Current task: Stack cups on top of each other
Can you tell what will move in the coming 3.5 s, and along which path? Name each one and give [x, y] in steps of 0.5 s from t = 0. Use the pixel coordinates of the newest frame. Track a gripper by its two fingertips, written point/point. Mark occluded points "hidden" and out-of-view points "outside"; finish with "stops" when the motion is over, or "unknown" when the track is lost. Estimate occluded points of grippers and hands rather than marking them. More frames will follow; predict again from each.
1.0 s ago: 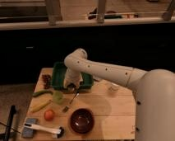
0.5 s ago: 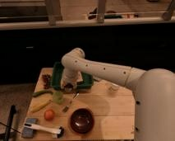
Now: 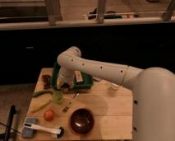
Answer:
small metal cup: [65, 88] [60, 89] [58, 91] [57, 93] [58, 94] [57, 94] [57, 95] [57, 96]
robot's right gripper: [65, 89]/[63, 89] [60, 91]/[58, 91] [58, 94]/[56, 94] [58, 96]/[56, 96] [60, 97]/[54, 98] [66, 95]/[48, 99] stops

